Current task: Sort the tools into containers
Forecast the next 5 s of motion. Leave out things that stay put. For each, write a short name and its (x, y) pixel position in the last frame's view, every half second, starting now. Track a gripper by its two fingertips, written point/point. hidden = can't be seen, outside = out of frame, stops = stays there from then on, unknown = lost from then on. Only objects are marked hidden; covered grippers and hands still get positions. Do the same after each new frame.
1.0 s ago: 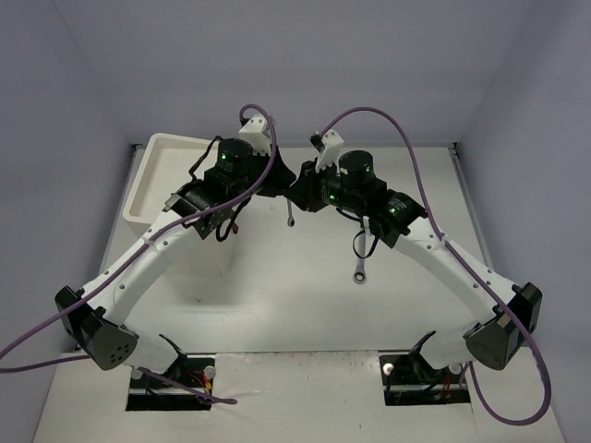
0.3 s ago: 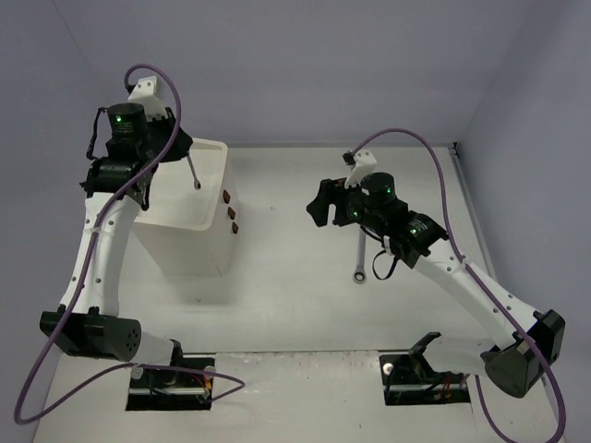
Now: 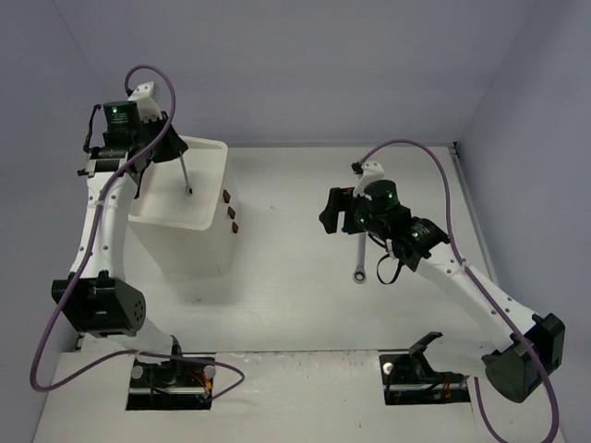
large silver wrench: (361, 250) (361, 250) (361, 250) (361, 250) (358, 249) (337, 240) (310, 230) (300, 228) (294, 221) (288, 205) (202, 159)
robot's left gripper: (181, 148)/(186, 147) (161, 160)/(189, 155) (162, 156)/(196, 152) (200, 188)/(232, 189) (221, 189)/(253, 192) (245, 186)/(276, 188) (270, 188)/(299, 188) (274, 186)/(300, 184) (289, 184)/(295, 184) (274, 174)/(279, 174) (181, 133)/(186, 131)
robot's right gripper: (322, 216)/(348, 213) (345, 230)/(373, 232) (350, 243)/(371, 245) (355, 240)/(367, 242) (357, 240)/(362, 241) (334, 228)/(339, 228) (304, 217)/(309, 216) (291, 215)/(296, 213) (288, 208)/(293, 207) (284, 201)/(304, 194) (305, 200)/(327, 195)

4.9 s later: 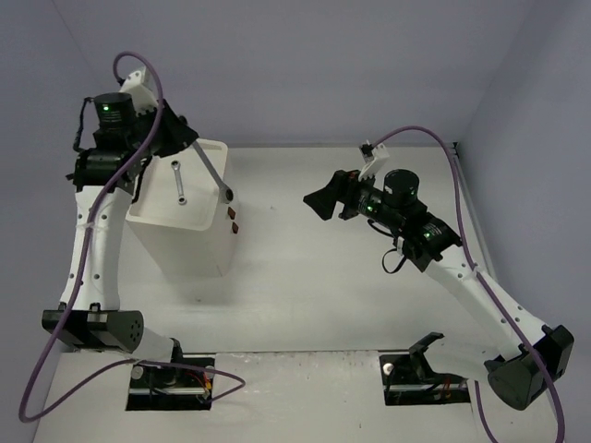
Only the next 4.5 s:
large silver wrench: (205, 159) (181, 164) (171, 170) (180, 176) (185, 180) stops
robot's left gripper: (189, 135)/(195, 134) (139, 135)/(143, 132) (153, 148)/(157, 145) (159, 152)/(169, 149) (152, 154)/(177, 148) (139, 145)/(163, 140) (179, 166)/(192, 163) (176, 164)/(191, 160) (109, 155)/(149, 149) (80, 253)/(126, 238)
robot's right gripper: (305, 198)/(326, 192) (306, 205)/(328, 200) (304, 209)/(326, 204) (304, 214)/(326, 210) (306, 215)/(330, 210) (330, 202)/(361, 197) (345, 207)/(378, 203) (350, 213)/(384, 210) (404, 189)/(449, 192) (461, 214)/(513, 222)

